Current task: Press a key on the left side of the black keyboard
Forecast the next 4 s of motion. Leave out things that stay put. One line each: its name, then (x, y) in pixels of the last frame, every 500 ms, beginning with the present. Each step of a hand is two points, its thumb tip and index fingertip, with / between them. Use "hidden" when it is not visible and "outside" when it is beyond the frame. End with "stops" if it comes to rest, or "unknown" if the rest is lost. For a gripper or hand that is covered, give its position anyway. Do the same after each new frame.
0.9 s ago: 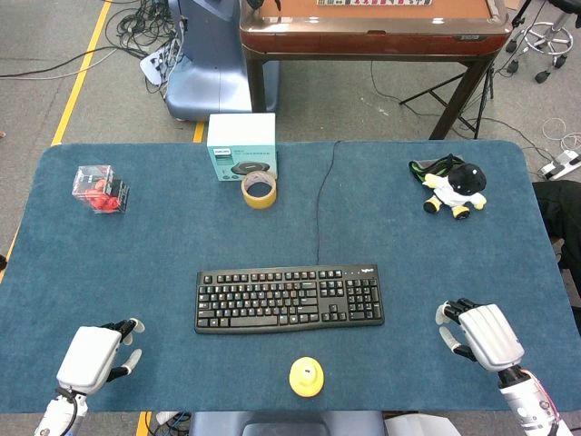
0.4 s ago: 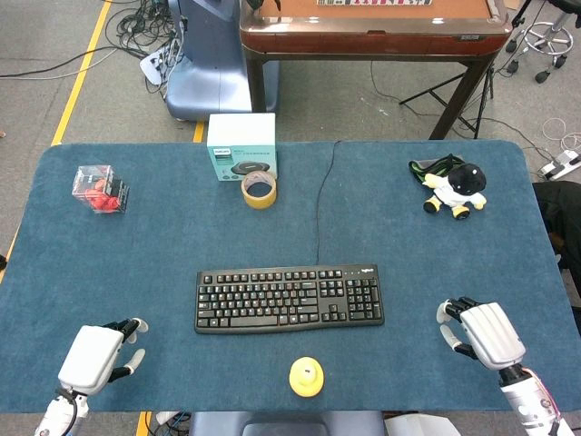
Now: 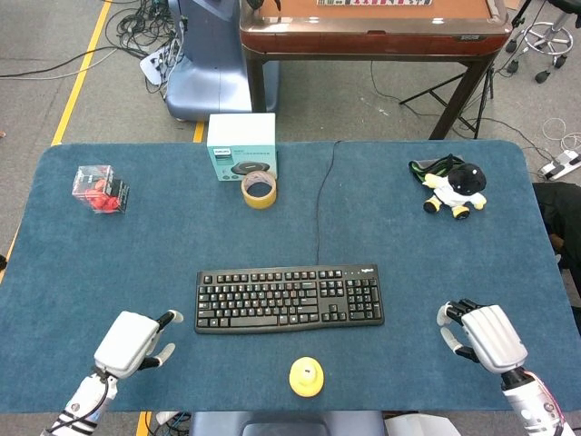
left robot hand: (172, 346)/(182, 319) (200, 340)/(217, 303) (205, 335)/(223, 302) (210, 336)/(228, 305) (212, 335)/(228, 306) (209, 334)/(225, 305) (211, 335)/(227, 305) (191, 340)/(207, 305) (145, 349)/(154, 308)

